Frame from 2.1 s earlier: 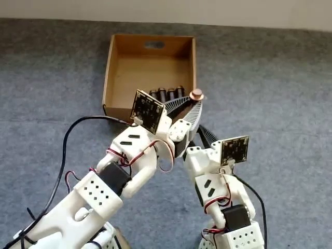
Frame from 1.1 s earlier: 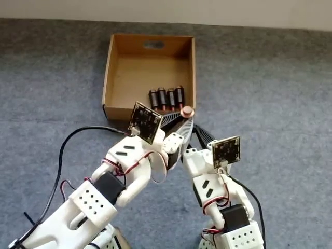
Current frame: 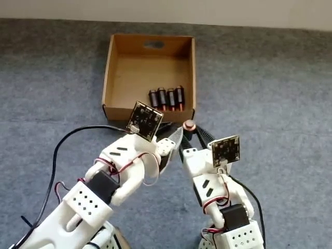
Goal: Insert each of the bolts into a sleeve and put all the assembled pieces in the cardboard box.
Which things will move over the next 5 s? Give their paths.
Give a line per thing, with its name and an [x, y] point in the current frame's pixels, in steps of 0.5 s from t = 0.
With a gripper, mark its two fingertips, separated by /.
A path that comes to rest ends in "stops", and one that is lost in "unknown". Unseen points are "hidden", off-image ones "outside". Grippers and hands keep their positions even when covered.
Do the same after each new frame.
copper-colored bolt: [189, 131] [190, 114] [190, 97] [191, 80] [154, 79] [143, 90] hidden hidden hidden hidden [148, 99]
black cylindrical sleeve: [189, 133] [190, 116] [190, 99] [191, 82] hidden hidden hidden hidden hidden hidden [148, 98]
left gripper: [173, 123]/[183, 128] [145, 131]/[155, 134] [117, 140]/[128, 141] [89, 148]/[100, 148] stops
right gripper: [183, 132]/[196, 127] [182, 114]/[196, 110] [182, 96]/[197, 94] [181, 78]/[197, 78] [148, 76]/[161, 75] [138, 90]/[150, 88] [139, 99]/[151, 98] [141, 99]/[153, 98] [142, 99]/[155, 98] [143, 90]/[157, 89] [156, 77]/[169, 76]

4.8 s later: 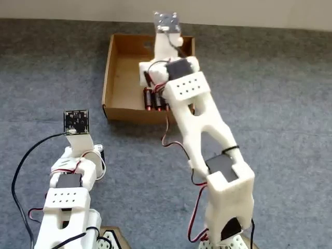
left gripper: [89, 148]/[100, 148] [89, 148]/[100, 148] [88, 148]/[99, 148] [81, 147]/[92, 147] [70, 147]/[80, 146] [90, 170]/[99, 170] [93, 175]/[103, 175] [93, 175]/[103, 175] [93, 175]/[103, 175] stops
right gripper: [147, 79]/[160, 78] [170, 75]/[183, 73] [178, 109]/[189, 106] [181, 148]/[185, 144] [181, 166]/[184, 162] [181, 171]/[185, 168] [188, 186]/[192, 184] [192, 182]/[197, 179] [197, 179]/[201, 176] [201, 180]/[205, 178] [205, 182]/[209, 179]

